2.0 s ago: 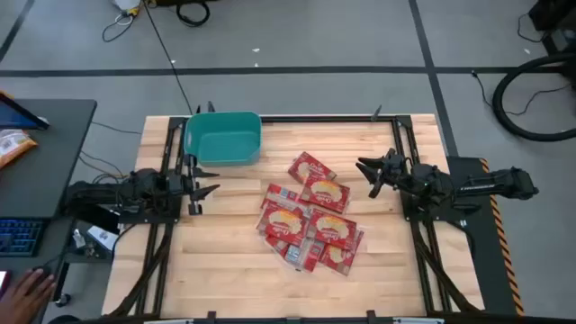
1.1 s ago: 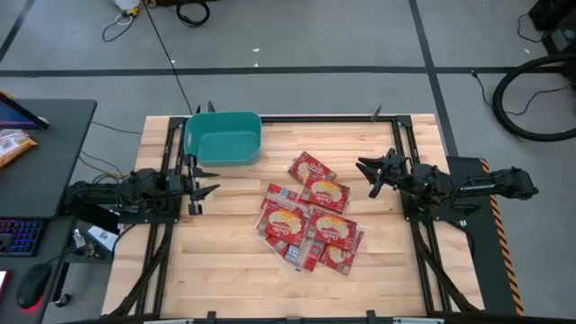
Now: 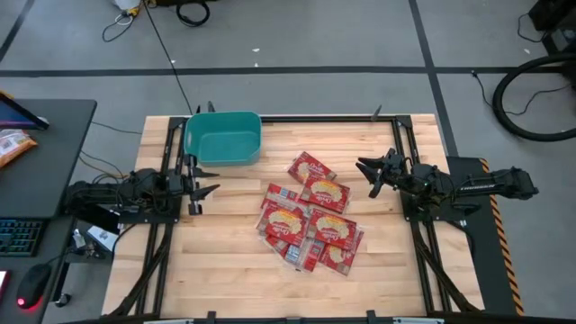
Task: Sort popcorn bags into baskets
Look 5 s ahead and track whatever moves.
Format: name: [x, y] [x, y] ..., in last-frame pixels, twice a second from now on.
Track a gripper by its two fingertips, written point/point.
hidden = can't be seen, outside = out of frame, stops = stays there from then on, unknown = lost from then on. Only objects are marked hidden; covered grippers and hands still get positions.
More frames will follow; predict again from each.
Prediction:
red popcorn bag: [284, 222] [284, 222] [284, 222] [284, 222] [284, 222] [284, 222] [284, 222] [284, 222] [285, 222] [278, 214] [259, 194]
left gripper: [220, 175]/[220, 185] [220, 175]/[220, 185] [220, 178]/[218, 188] [225, 184]/[221, 192] [240, 204]/[236, 212] [253, 219]/[250, 229] [264, 224]/[261, 236] [267, 223]/[265, 233] [268, 221]/[267, 228] [262, 212]/[263, 218] [248, 194]/[249, 199]

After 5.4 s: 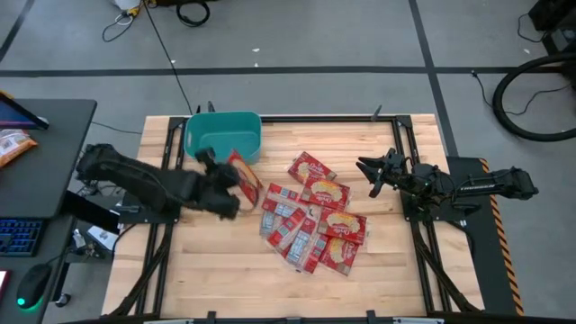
red popcorn bag: [244, 178] [234, 141] stops
red popcorn bag: [286, 202] [286, 202] [286, 202] [286, 202] [286, 202] [286, 202] [286, 202] [286, 202] [284, 202] [259, 175] [235, 148]
left gripper: [237, 180]/[238, 184] [231, 143]/[232, 147] [229, 139]/[231, 142] [227, 138]/[231, 148] [236, 143]/[239, 156] [265, 184]/[265, 195] [274, 206]/[274, 217] [274, 206]/[274, 212] [273, 203]/[273, 207] [249, 176]/[249, 180] [224, 149]/[225, 153]

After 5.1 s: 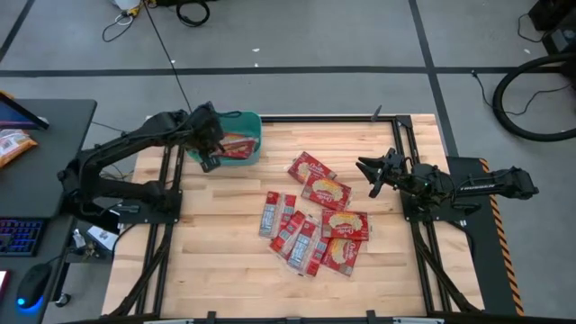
red popcorn bag: [327, 192] [327, 192] [327, 192] [327, 192] [327, 192] [327, 192] [327, 192] [327, 192] [313, 180] [288, 160] [263, 140]
left gripper: [220, 144]/[220, 148] [213, 144]/[213, 149] [223, 144]/[222, 153] [237, 144]/[240, 156] [258, 155]/[260, 168] [286, 174]/[287, 187] [305, 185]/[305, 197] [311, 188]/[311, 195] [296, 179]/[297, 183] [271, 162]/[272, 166] [246, 146]/[247, 149]

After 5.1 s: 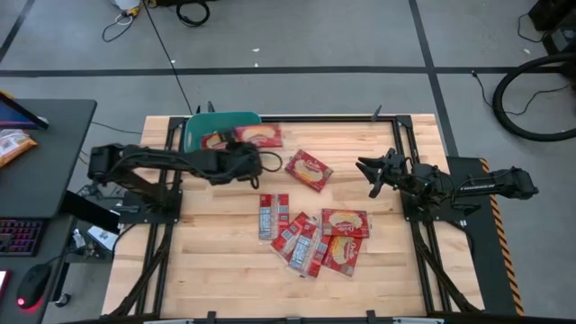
red popcorn bag: [258, 136] [237, 138] [234, 143] stops
red popcorn bag: [309, 170] [309, 170] [309, 170] [309, 170] [309, 170] [309, 170] [309, 170] [309, 170] [306, 160] [288, 142] [255, 135]
left gripper: [241, 142]/[242, 146] [221, 142]/[225, 147] [221, 141]/[229, 148] [242, 150]/[249, 160] [273, 168]/[275, 179] [292, 173]/[292, 184] [294, 167]/[295, 177] [297, 166]/[298, 170] [293, 159]/[294, 162] [275, 145]/[275, 149] [242, 142]/[243, 145]

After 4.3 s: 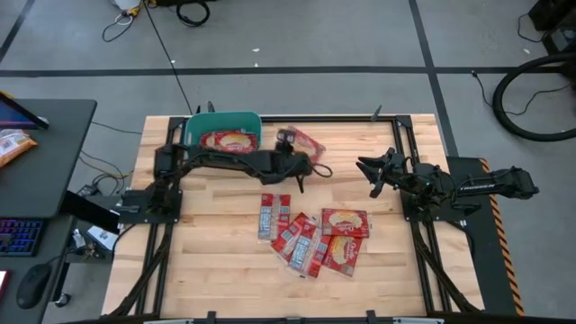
red popcorn bag: [301, 147] [267, 134] [236, 136] [230, 137] [226, 138] stops
red popcorn bag: [295, 237] [295, 237] [295, 237] [295, 237] [295, 237] [295, 237] [295, 237] [295, 237] [296, 236] [289, 223] [272, 191]
left gripper: [289, 148]/[290, 152] [253, 140]/[254, 144] [225, 144]/[226, 148] [228, 146]/[232, 153] [235, 159]/[240, 169] [249, 189]/[252, 199] [263, 219]/[264, 230] [274, 238]/[273, 248] [278, 238]/[277, 246] [271, 225]/[270, 228] [251, 190]/[251, 194]

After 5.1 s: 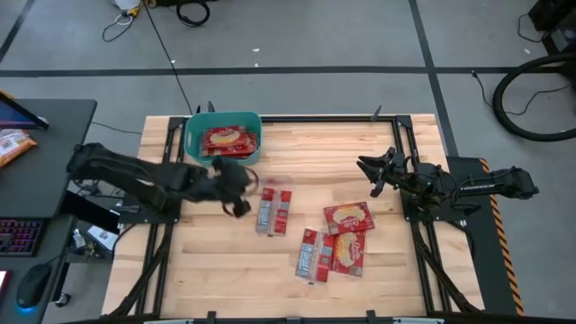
red popcorn bag: [268, 184] [252, 153] [240, 133] [232, 129] [228, 131] stops
left gripper: [248, 184]/[248, 187] [233, 154]/[233, 158] [223, 137]/[224, 141] [220, 137]/[222, 142] [217, 138]/[220, 147] [231, 162]/[232, 175] [257, 207]/[255, 220] [265, 219]/[263, 231] [265, 220]/[264, 228] [263, 218]/[263, 223] [261, 217]/[261, 221]

